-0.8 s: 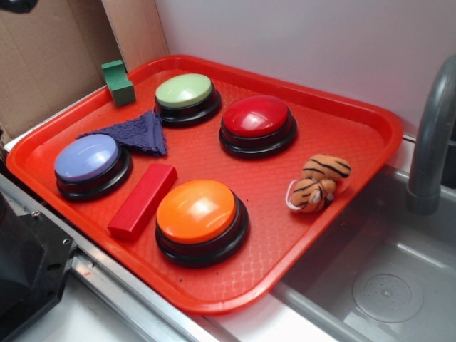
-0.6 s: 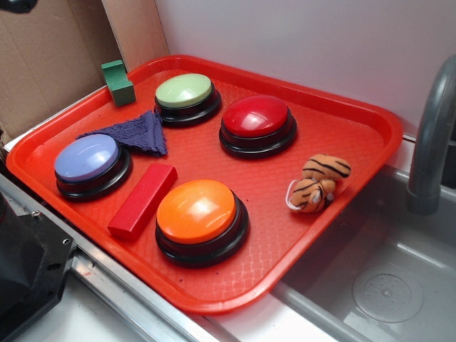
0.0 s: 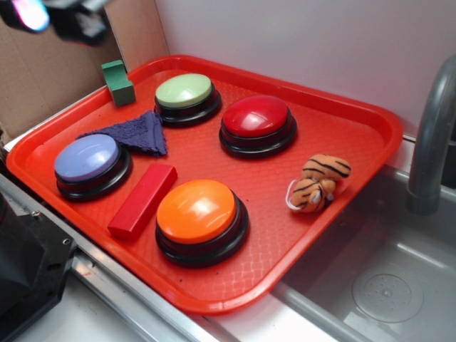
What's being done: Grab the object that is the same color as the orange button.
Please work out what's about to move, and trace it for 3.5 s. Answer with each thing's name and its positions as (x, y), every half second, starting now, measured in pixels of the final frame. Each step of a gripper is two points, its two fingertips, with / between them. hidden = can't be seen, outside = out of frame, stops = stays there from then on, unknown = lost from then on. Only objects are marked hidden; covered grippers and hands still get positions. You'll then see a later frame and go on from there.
orange striped plush tiger: (319, 182) (319, 182) (319, 182) (318, 182) (314, 179) (308, 178) (296, 173) (266, 142)
robot's right gripper: (49, 40)/(93, 48) (175, 92)/(227, 89) (254, 147)/(308, 148) (289, 183)/(341, 189) (285, 191)/(338, 203) (299, 194)/(337, 200) (288, 181)/(321, 186) (216, 119)/(249, 125)

